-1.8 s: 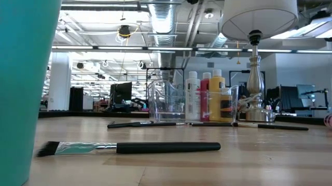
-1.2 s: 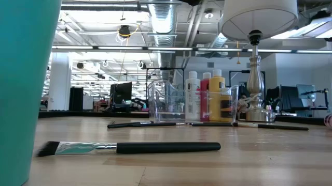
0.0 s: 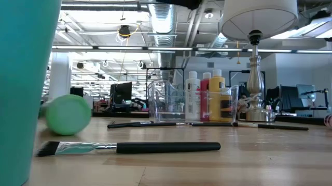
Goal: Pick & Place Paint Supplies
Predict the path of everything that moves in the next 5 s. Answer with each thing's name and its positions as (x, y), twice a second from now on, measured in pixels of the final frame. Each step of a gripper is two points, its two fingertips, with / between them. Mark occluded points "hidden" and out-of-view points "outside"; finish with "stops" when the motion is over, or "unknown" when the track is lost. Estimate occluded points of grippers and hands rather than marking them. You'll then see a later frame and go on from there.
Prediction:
green paint bottle: (63, 114) (113, 114) (139, 115) (158, 114) (160, 114) (161, 114) (161, 114) (161, 114) (160, 113) (156, 109) (152, 104)
thin black paintbrush: (131, 125) (131, 125) hidden hidden hidden (156, 123) (156, 123) (156, 123) (154, 123) (145, 123) (136, 124)
black paintbrush: (156, 124) (156, 124) (164, 124) hidden hidden hidden hidden hidden hidden hidden (150, 124)
robot's left gripper: (3, 103)/outside (98, 44)/(92, 42) (117, 32)/(113, 28) (111, 53)/(106, 49) (112, 52)/(107, 48) (112, 52)/(107, 48) (110, 58)/(104, 54) stops
robot's right gripper: outside/(157, 0) (131, 39)/(143, 54) (140, 4)/(149, 30) (161, 40)/(178, 56) (158, 48)/(177, 64) (169, 69)/(193, 78) (157, 101)/(183, 107) (158, 120)/(183, 120) (157, 122)/(178, 123) (156, 123)/(175, 126) (152, 114)/(164, 114)

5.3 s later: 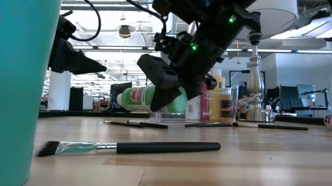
green paint bottle: (153, 99) (153, 55) (147, 19) (138, 0) (137, 0) (136, 0) (137, 0) (137, 0) (143, 0) (159, 17) (191, 40)
thin black paintbrush: (124, 124) (107, 125) (92, 126) (91, 126) (101, 125) (110, 125) (120, 124) (131, 124) stops
robot's left gripper: (106, 64)/(101, 61) (107, 63)/(102, 59) (103, 12)/(92, 0) (107, 9)/outside outside outside outside outside outside (159, 4)/outside (192, 31)/(196, 28)
robot's right gripper: (154, 108)/(166, 107) (160, 70)/(171, 71) (146, 23)/(157, 29) outside/(145, 3) outside/(138, 0) outside outside/(138, 1) outside/(138, 2) outside/(142, 6) outside outside

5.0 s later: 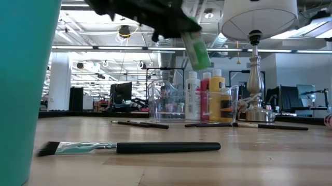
green paint bottle: (193, 42) (201, 60) (199, 75) (199, 81) (200, 87) (200, 91) (199, 94) (200, 95) stops
robot's left gripper: (194, 34)/(197, 31) (201, 52)/(205, 51) (199, 66)/(204, 65) (199, 78)/(204, 77) (198, 79)/(204, 79) (198, 79)/(205, 78) (197, 79)/(205, 78) (198, 78)/(207, 77) (192, 85)/(205, 84) (194, 85)/(207, 84) (191, 91)/(200, 91)
robot's right gripper: outside outside outside/(281, 4) outside/(280, 3) outside/(277, 5) stops

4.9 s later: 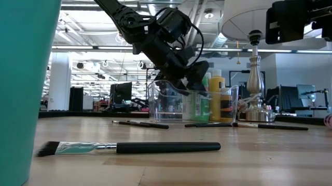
robot's left gripper: (190, 91)/(201, 91) (194, 90)/(198, 90) (194, 90)/(199, 89) (192, 94)/(196, 93) (180, 88)/(184, 89) (177, 92)/(181, 93) (179, 94)/(183, 95) (175, 89)/(178, 89) (166, 49)/(169, 48) (140, 27)/(143, 22) (85, 24)/(87, 17)
robot's right gripper: outside/(278, 7) outside/(278, 5) outside/(277, 6) outside/(277, 9) outside/(277, 9) outside/(278, 9) outside/(277, 9) outside/(277, 10) outside/(277, 4) outside/(277, 6) outside/(266, 12)

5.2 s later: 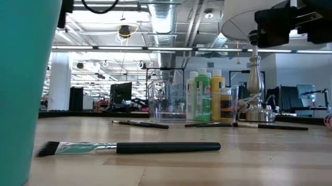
robot's left gripper: (67, 18)/(70, 11) outside outside outside outside outside outside outside outside outside outside
robot's right gripper: outside/(257, 17) (264, 21)/(235, 33) (245, 34)/(224, 41) (227, 41)/(213, 45) (227, 41)/(211, 45) (227, 39)/(211, 44) (232, 38)/(214, 43) (231, 34)/(213, 40) (232, 38)/(214, 43) (234, 36)/(215, 42) (234, 36)/(215, 43)

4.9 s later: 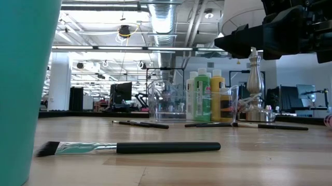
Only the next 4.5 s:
teal paint bottle: hidden hidden hidden hidden (56, 66) (125, 35) (161, 41) (175, 58) (181, 62) (184, 83)
robot's left gripper: outside outside outside outside (37, 78)/(42, 72) (141, 25)/(144, 20) (175, 32)/(178, 29) (179, 51)/(182, 49) (184, 57)/(187, 55) (183, 79)/(187, 78)
robot's right gripper: (234, 36)/(215, 42) (239, 34)/(218, 41) (239, 34)/(218, 42) (239, 34)/(218, 41) (241, 43)/(219, 49) (264, 42)/(237, 50) outside/(297, 1) outside outside/(307, 2) outside/(303, 12)

